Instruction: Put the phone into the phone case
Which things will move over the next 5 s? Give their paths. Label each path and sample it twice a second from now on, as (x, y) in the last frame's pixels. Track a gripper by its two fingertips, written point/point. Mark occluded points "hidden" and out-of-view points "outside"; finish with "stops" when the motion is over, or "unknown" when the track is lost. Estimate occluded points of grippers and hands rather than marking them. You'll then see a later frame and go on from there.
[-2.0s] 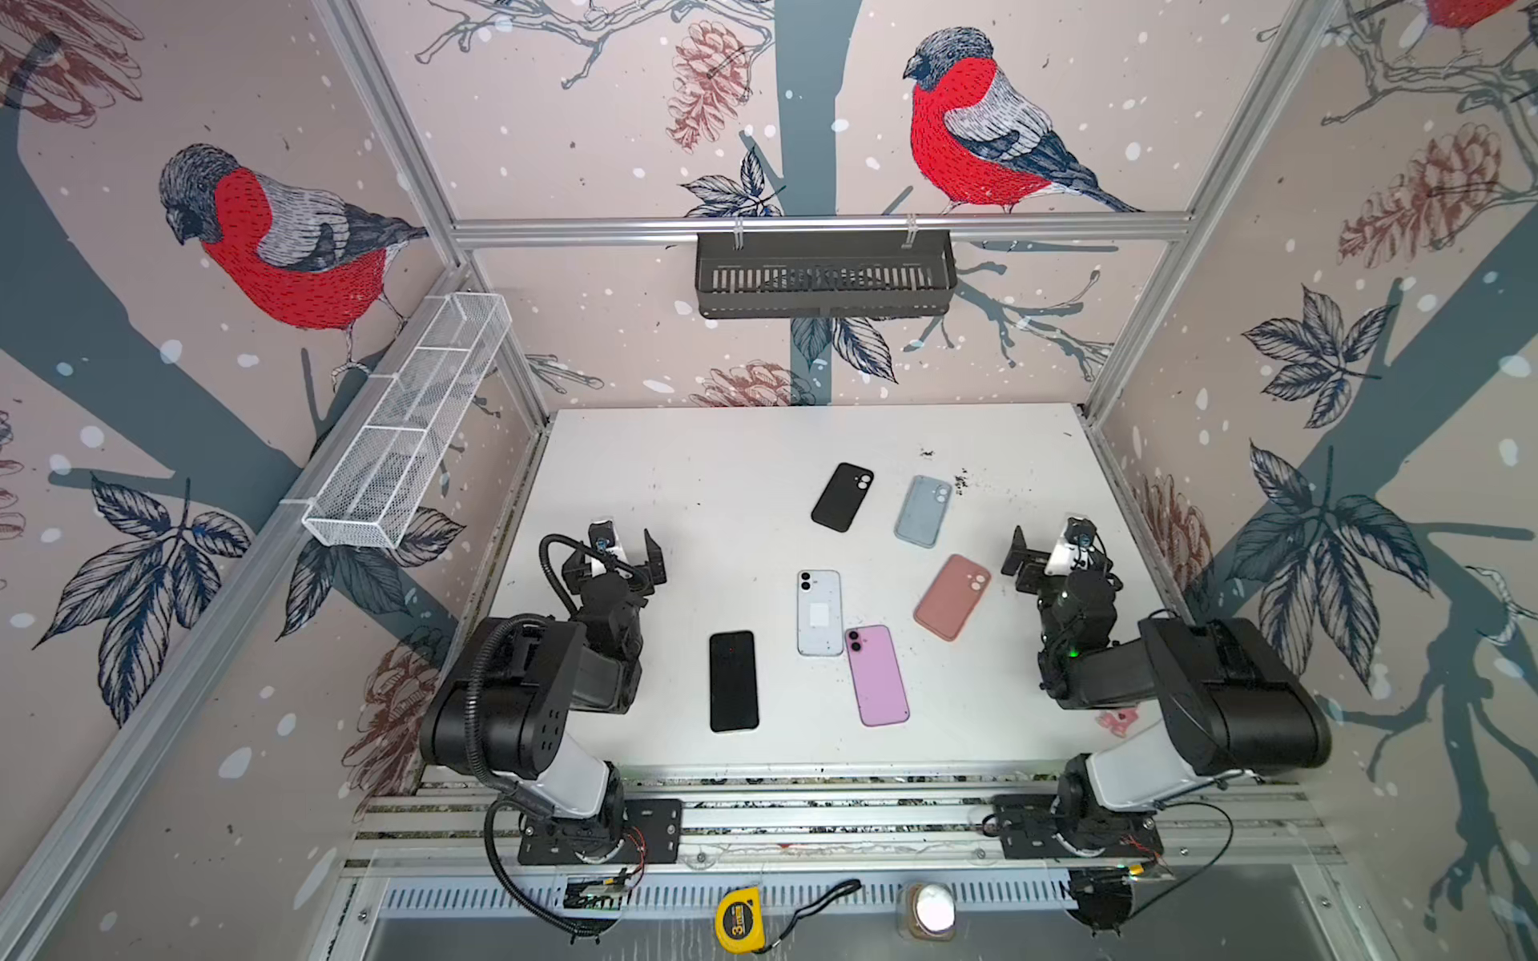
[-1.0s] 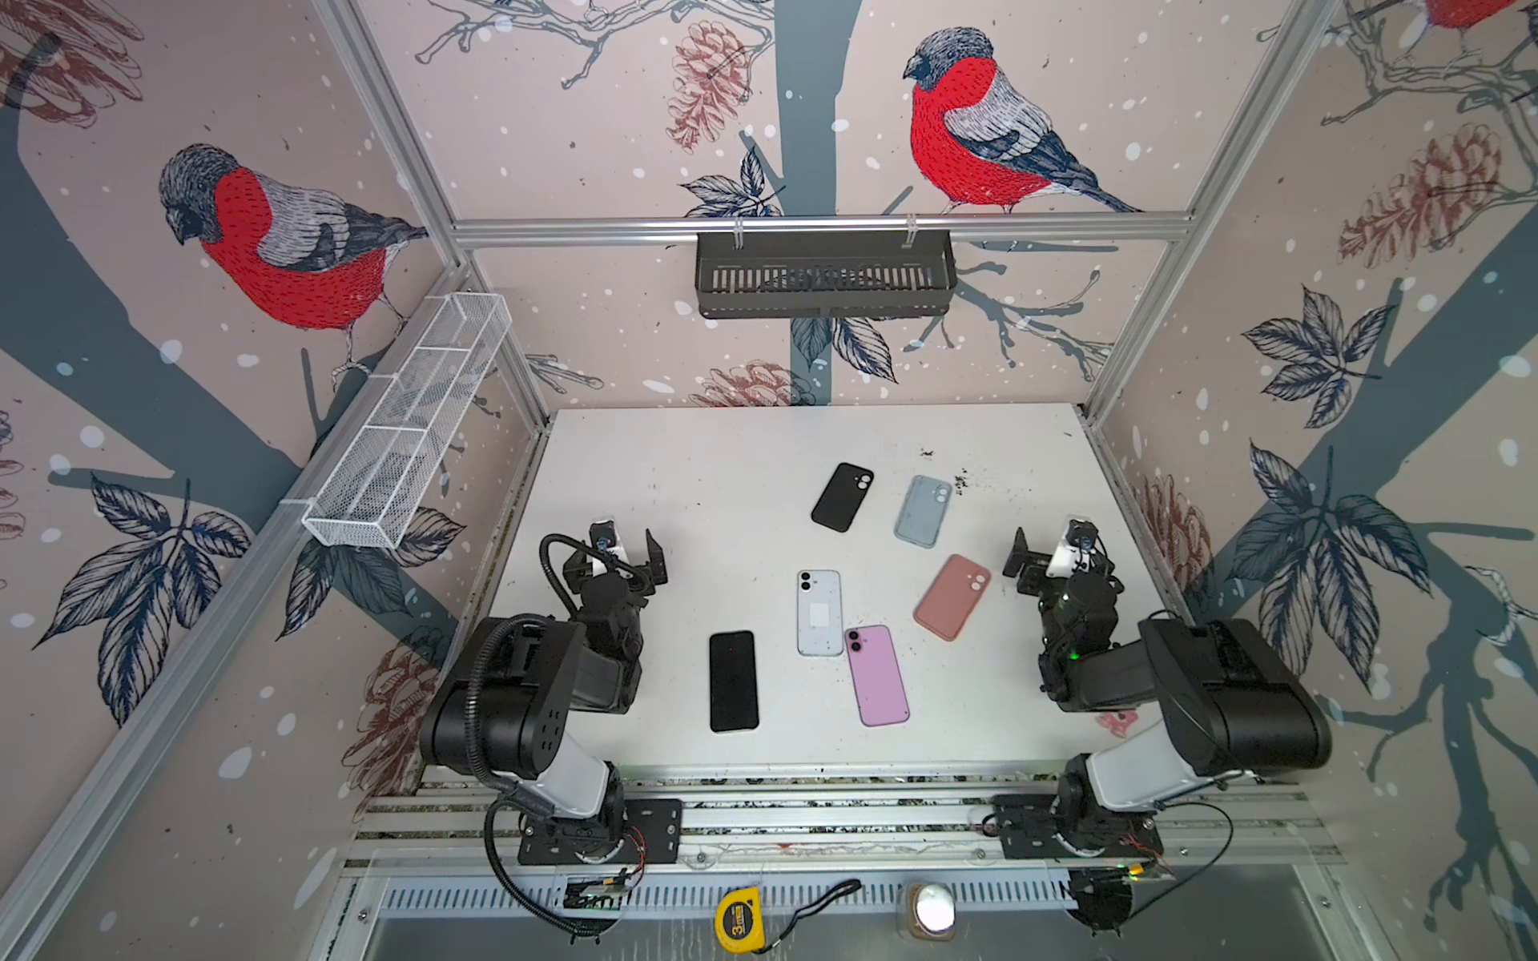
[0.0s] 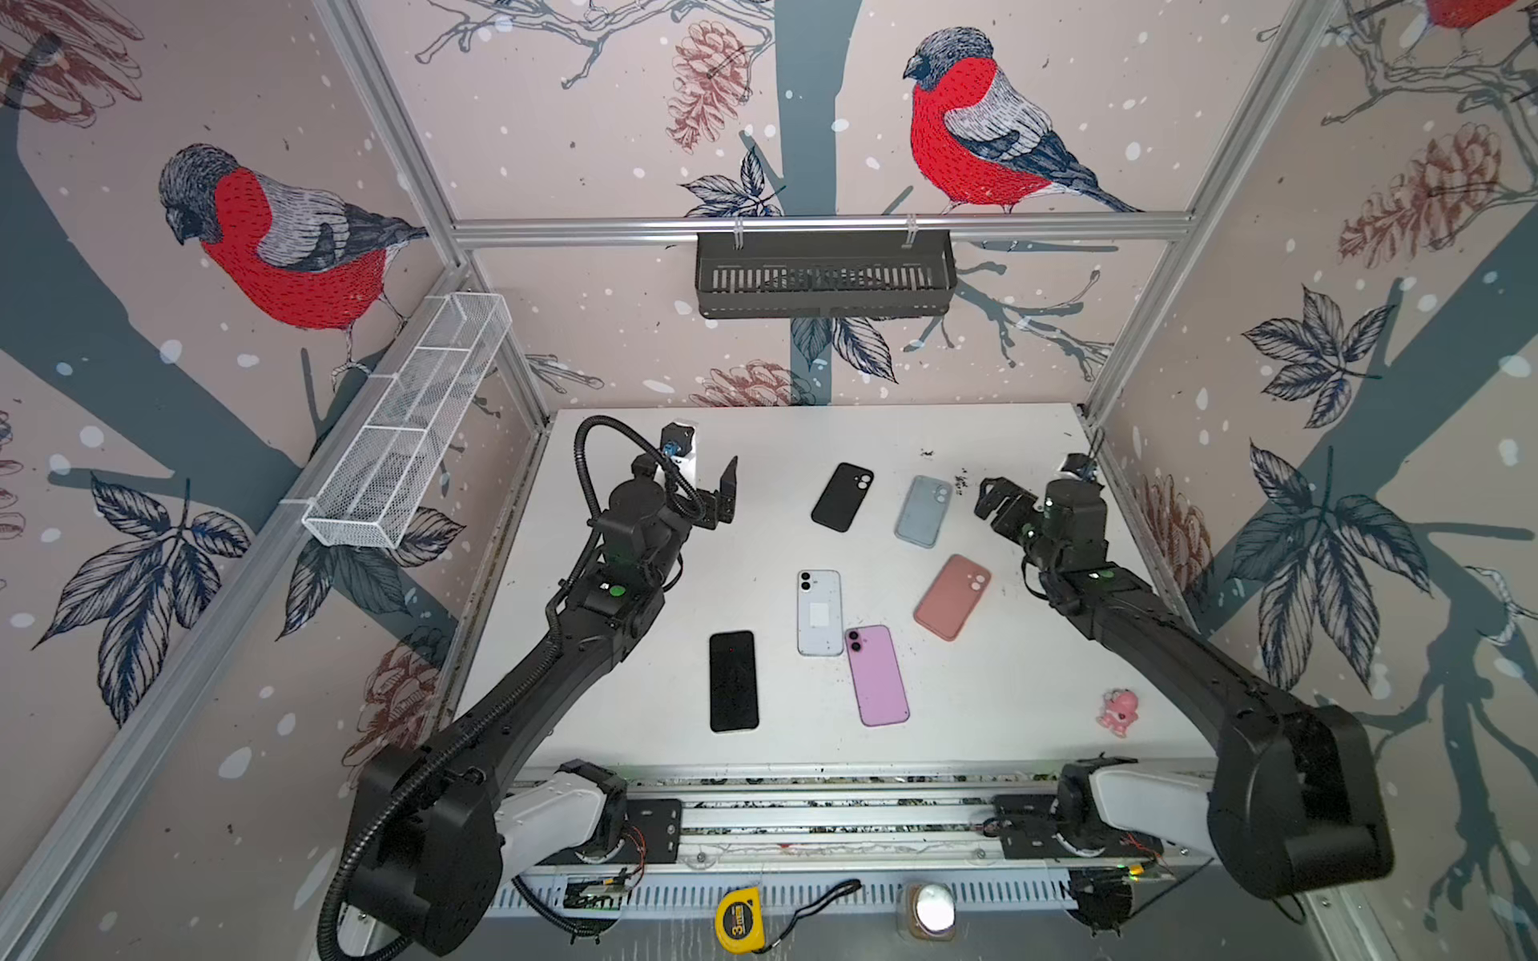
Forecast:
purple phone: (877, 675) (877, 675) (877, 675) (869, 681) (863, 686) (863, 687) (863, 687) (861, 691) (878, 650) (886, 612) (887, 605)
salmon pink phone case: (952, 596) (950, 596) (943, 596) (886, 600) (858, 596) stops
robot's right gripper: (987, 482)/(1035, 509) (948, 587)/(989, 602) (965, 601)/(970, 602) (902, 594)/(903, 594) (864, 581)/(865, 581) (882, 585)/(902, 571) (838, 677)/(883, 639) (833, 707)/(875, 668) (849, 659)/(883, 636) (861, 601)/(895, 583) (860, 608)/(901, 585)

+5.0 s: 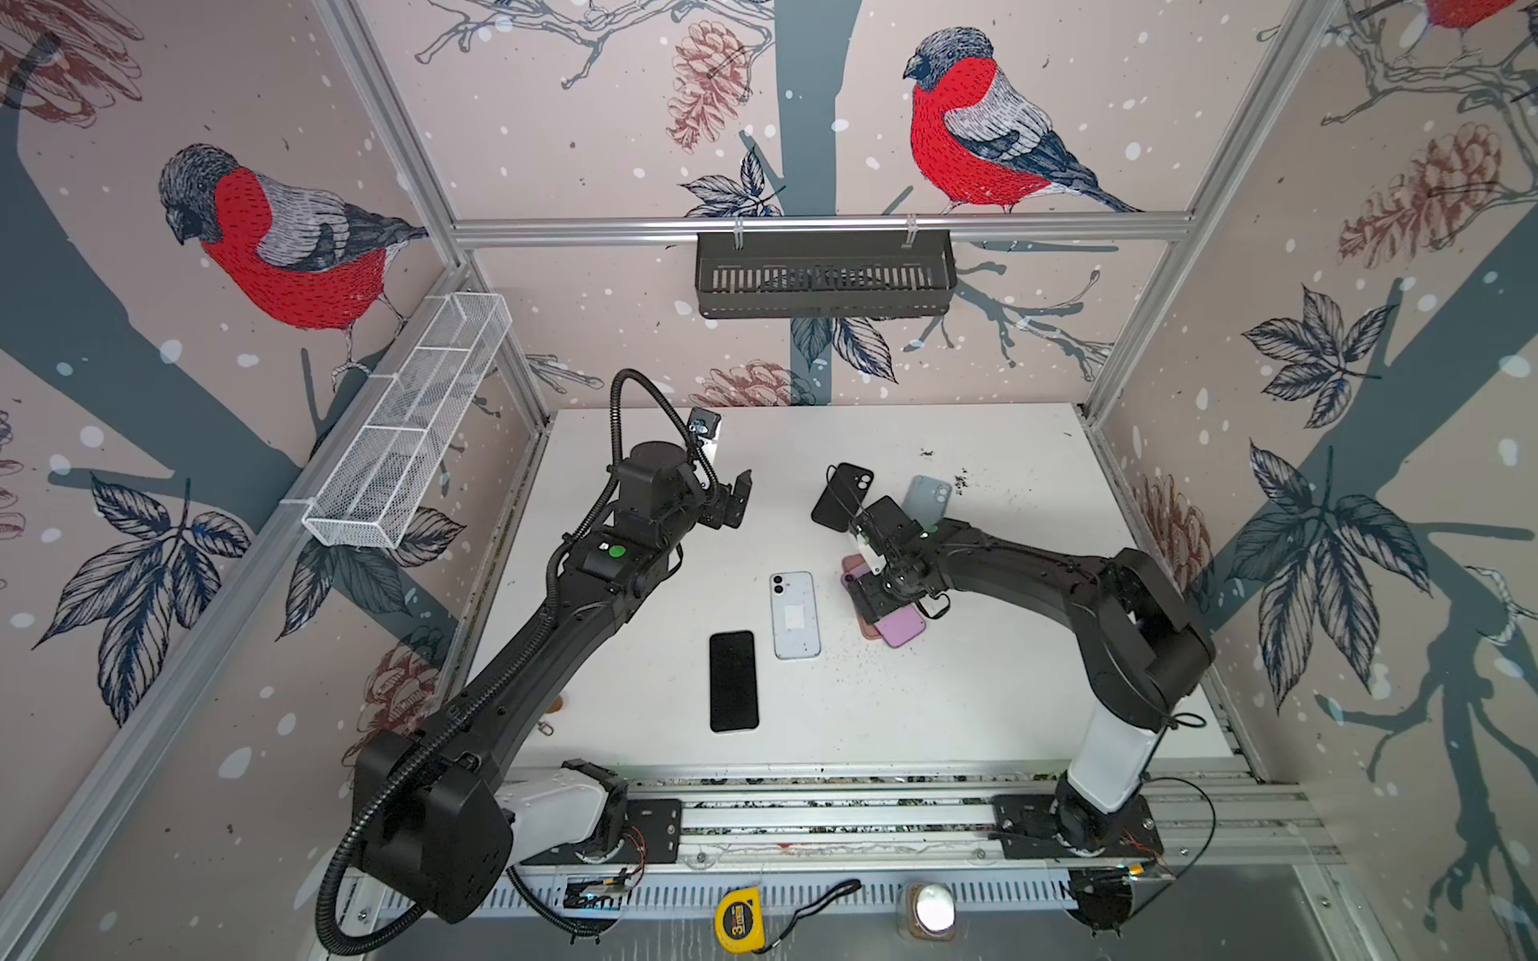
purple phone: (887, 605) (884, 605) (882, 605) (868, 598) (863, 610) (865, 615) (867, 617) (869, 614) (866, 599) (840, 562) (836, 598)
robot's left gripper: (687, 450)/(747, 472) (688, 450)/(747, 473) (689, 450)/(748, 473) (722, 462)/(772, 489) (804, 513)/(826, 521) (844, 557)/(858, 561) (868, 560)/(871, 561) (868, 560)/(874, 561) (869, 561)/(871, 562) (823, 521)/(826, 524) (829, 615)/(831, 621)
robot's right gripper: (860, 608)/(900, 585) (868, 621)/(907, 599) (865, 617)/(899, 598) (855, 606)/(890, 579) (861, 628)/(897, 591) (864, 631)/(898, 592) (865, 634)/(898, 594) (868, 625)/(902, 586) (866, 623)/(902, 581) (920, 535)/(975, 520) (901, 563)/(920, 567)

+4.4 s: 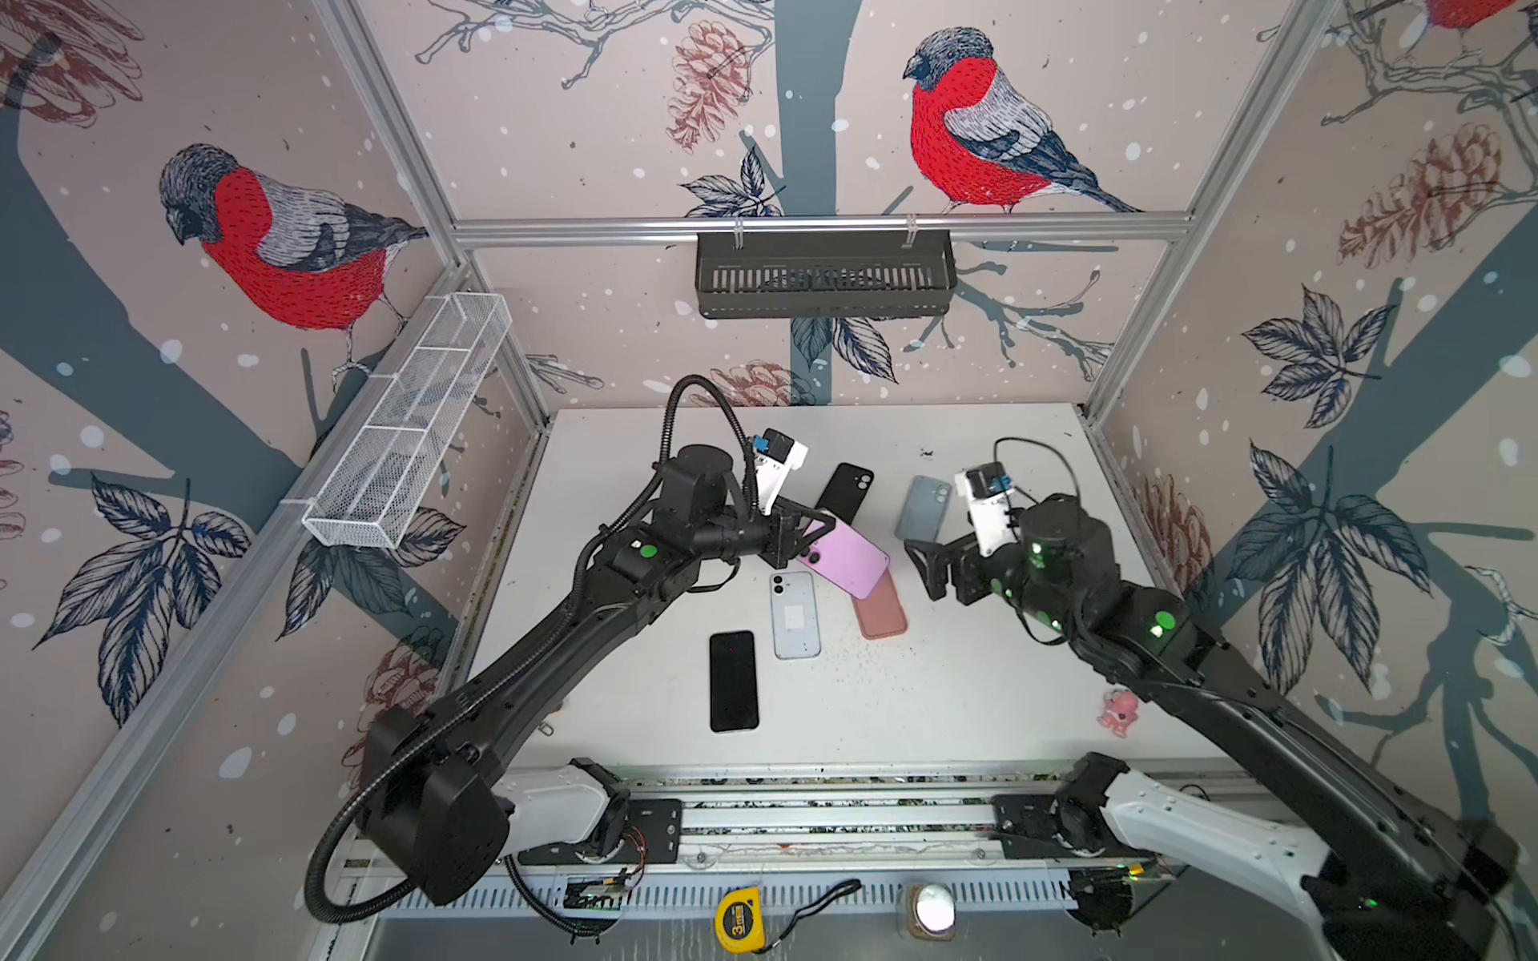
purple phone: (841, 555) (837, 591) (833, 627) (836, 640) (843, 639) (851, 637) (887, 575) (921, 533) (931, 523) stops
robot's left gripper: (831, 521)/(834, 523) (833, 604)/(835, 610) (837, 653)/(837, 658) (834, 664)/(834, 667) (843, 673)/(843, 676) (849, 684)/(849, 687) (827, 597)/(855, 670) (823, 535)/(847, 556) (847, 540)/(854, 547) (870, 546)/(876, 553) (890, 545)/(891, 547)
robot's right gripper: (906, 544)/(965, 518) (910, 557)/(934, 561) (878, 574)/(885, 582) (872, 582)/(874, 591) (870, 593)/(868, 599) (871, 599)/(870, 601) (903, 552)/(903, 553) (965, 511)/(967, 510) (975, 505)/(974, 504) stops

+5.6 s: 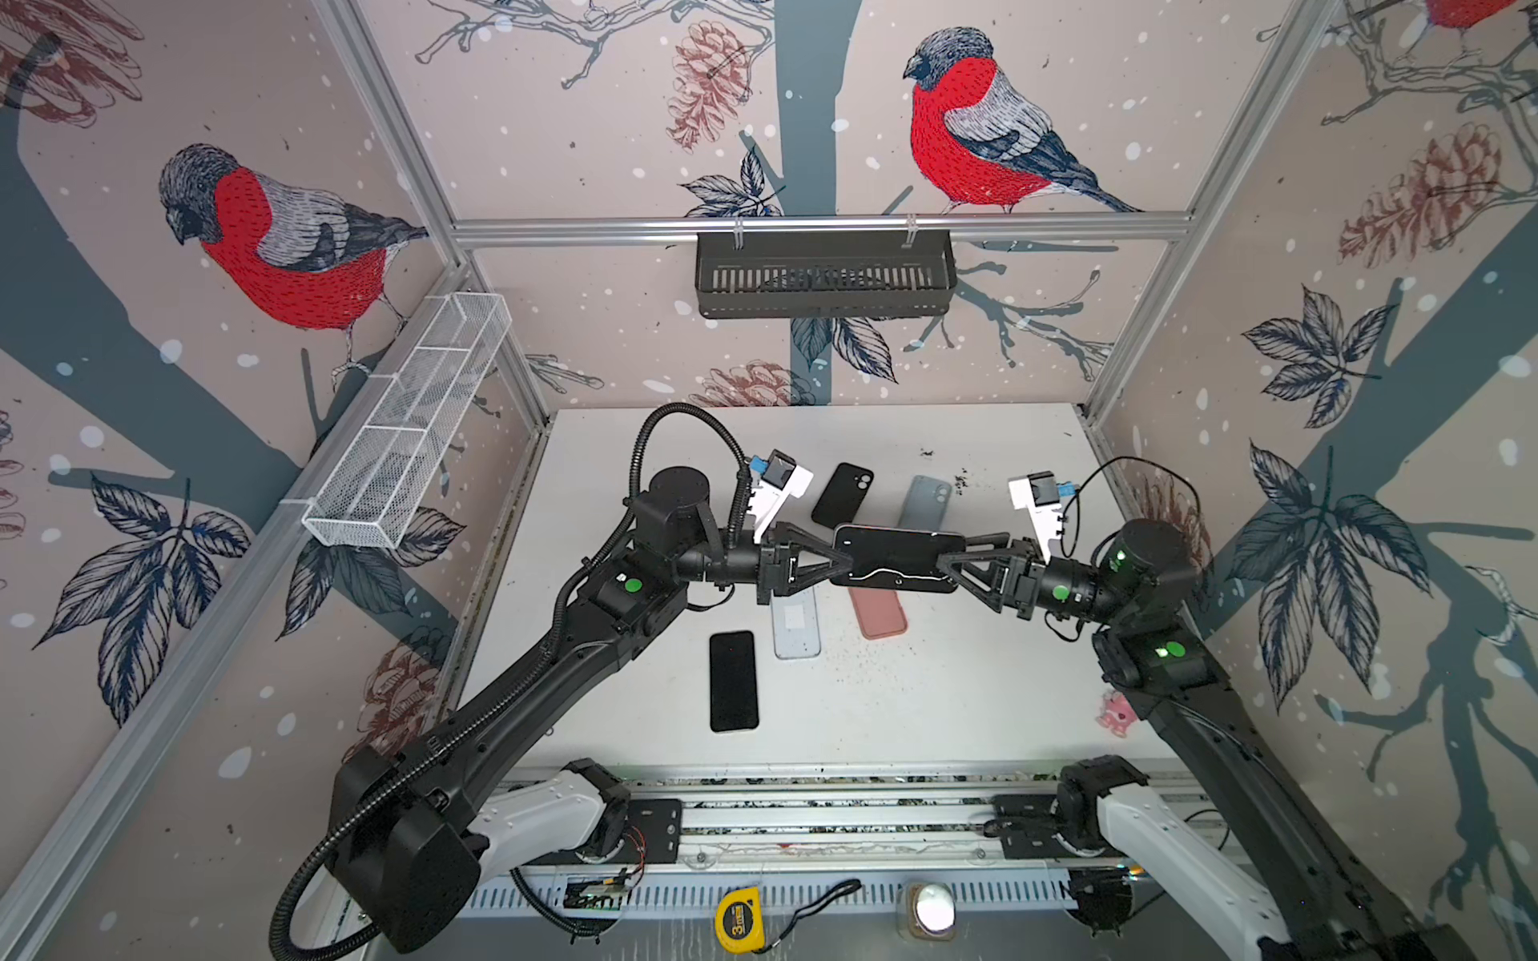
purple phone: (899, 560) (899, 572) (913, 548) (990, 526) (1001, 522) (992, 524) (980, 536) (956, 550) (938, 573) (920, 596) (907, 613)
salmon pink phone case: (875, 593) (875, 593) (875, 593) (875, 593) (875, 593) (880, 593) (868, 603) (843, 608) (857, 613) stops
robot's left gripper: (849, 560)/(851, 562) (848, 568)/(849, 571) (833, 543)/(845, 562) (835, 519)/(854, 532) (864, 539)/(879, 553) (856, 558)/(860, 561) (820, 590)/(821, 590) (792, 603)/(793, 603) (816, 605)/(817, 605) (823, 608)/(834, 609) (836, 597)/(842, 598)
robot's right gripper: (939, 559)/(941, 546) (930, 585)/(926, 576) (942, 558)/(942, 556) (997, 536)/(1001, 536) (1007, 533)/(1011, 532) (1001, 535)/(1005, 534) (989, 547)/(992, 547) (969, 560)/(972, 559) (949, 575)/(952, 575) (926, 595)/(929, 596) (916, 615)/(919, 617)

